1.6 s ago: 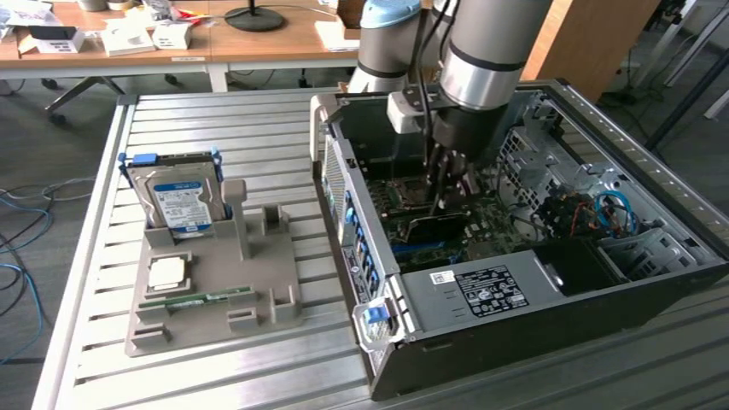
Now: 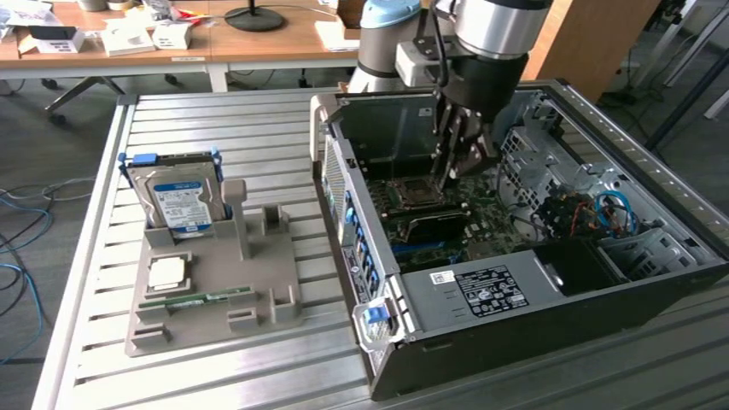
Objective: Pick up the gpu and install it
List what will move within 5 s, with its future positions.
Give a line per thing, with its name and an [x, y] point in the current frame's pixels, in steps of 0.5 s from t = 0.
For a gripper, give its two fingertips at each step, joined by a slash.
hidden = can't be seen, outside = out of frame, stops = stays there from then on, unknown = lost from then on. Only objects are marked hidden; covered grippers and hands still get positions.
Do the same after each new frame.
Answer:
black robot gripper: [440, 192]/[436, 183] [441, 189]/[437, 180] [442, 187]/[438, 177] [443, 184]/[439, 174] [444, 181]/[439, 171] [443, 177]/[440, 171] [442, 174]/[441, 171] [440, 178]/[439, 175] [439, 182]/[438, 179] [438, 186]/[437, 183] [436, 190]/[435, 187]

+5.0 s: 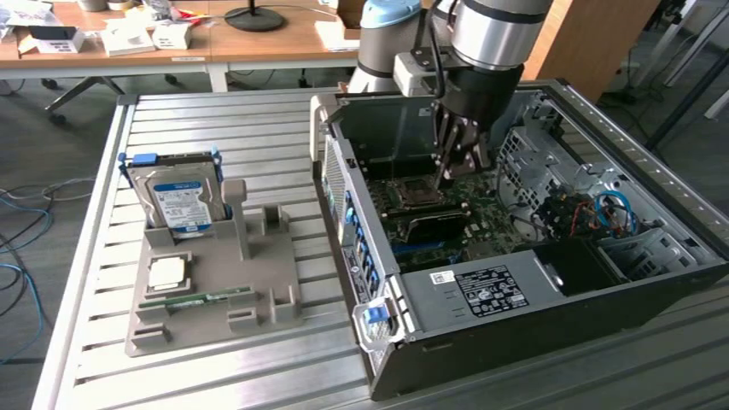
black robot gripper: [436, 190]/[435, 187] [435, 194]/[434, 191] [434, 198]/[432, 195] [432, 202]/[431, 199] [431, 206]/[430, 203] [429, 209]/[428, 205] [427, 210]/[425, 207] [424, 212]/[423, 208] [422, 213]/[421, 210] [421, 215]/[419, 212] [417, 217]/[416, 213]

